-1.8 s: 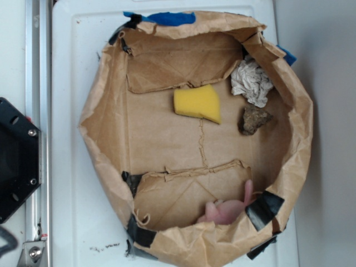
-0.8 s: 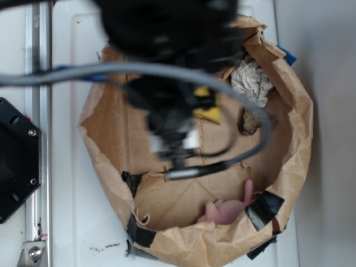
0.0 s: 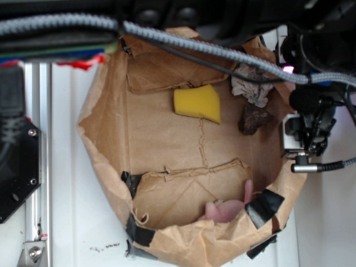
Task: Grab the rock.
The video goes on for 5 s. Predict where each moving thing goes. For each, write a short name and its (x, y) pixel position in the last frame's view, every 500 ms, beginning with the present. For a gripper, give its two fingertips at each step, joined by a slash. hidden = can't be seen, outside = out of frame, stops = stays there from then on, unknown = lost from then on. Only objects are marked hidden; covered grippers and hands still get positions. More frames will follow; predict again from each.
black robot gripper: (289, 50)/(334, 53) (273, 66)/(319, 69) (227, 124)/(276, 129) (203, 146)/(253, 152) (195, 145)/(243, 149) (186, 143)/(234, 147) (186, 138)/(233, 142) (199, 136)/(244, 139) (199, 129)/(244, 131) (196, 120)/(241, 118) (203, 115)/(248, 112)

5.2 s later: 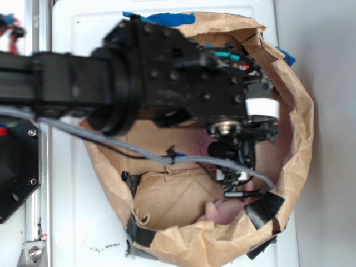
black robot gripper: (211, 116)/(256, 113) (217, 114)/(261, 113) (233, 114)/(275, 111) (247, 107)/(289, 101) (246, 106)/(288, 100) (235, 108)/(278, 107) (224, 111)/(268, 113) (221, 110)/(265, 111) (226, 105)/(269, 101) (229, 100)/(270, 94) (231, 105)/(271, 100)

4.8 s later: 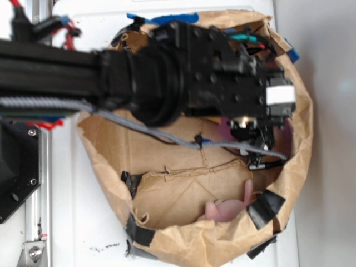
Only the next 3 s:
black robot gripper: (230, 101)/(270, 96) (233, 111)/(272, 108) (240, 116)/(277, 112) (244, 119)/(278, 115) (246, 119)/(273, 116) (240, 118)/(264, 115) (228, 114)/(252, 112)

